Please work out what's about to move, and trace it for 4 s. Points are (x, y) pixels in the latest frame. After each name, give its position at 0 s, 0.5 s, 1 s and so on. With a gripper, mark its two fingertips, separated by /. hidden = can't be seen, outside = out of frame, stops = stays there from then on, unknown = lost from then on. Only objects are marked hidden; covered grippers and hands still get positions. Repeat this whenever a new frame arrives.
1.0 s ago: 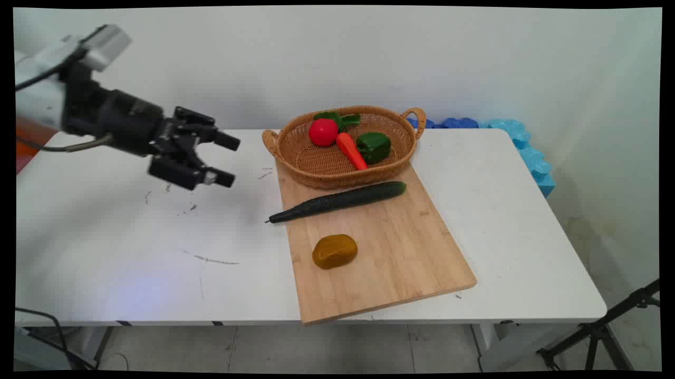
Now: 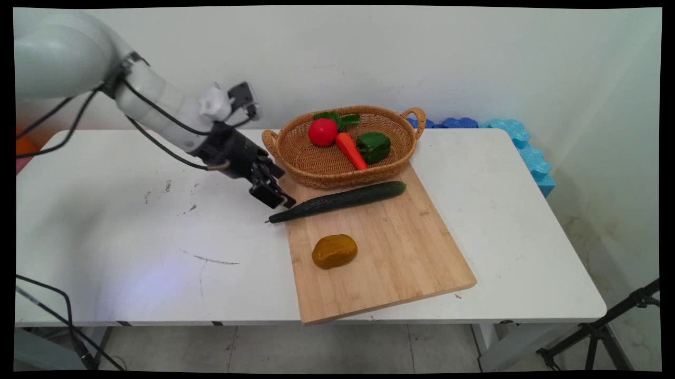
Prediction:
dark green cucumber: (341, 200) (341, 200) (341, 200) (341, 200) (342, 202) (349, 196) (344, 178) (332, 156) (321, 133)
black robot gripper: (292, 205)/(295, 184) (302, 217)/(302, 195) (308, 221)/(306, 199) (314, 221)/(309, 198) (315, 219)/(311, 203) (318, 212)/(314, 196) (314, 195)/(309, 178) (305, 173)/(300, 157) (297, 151)/(290, 135)

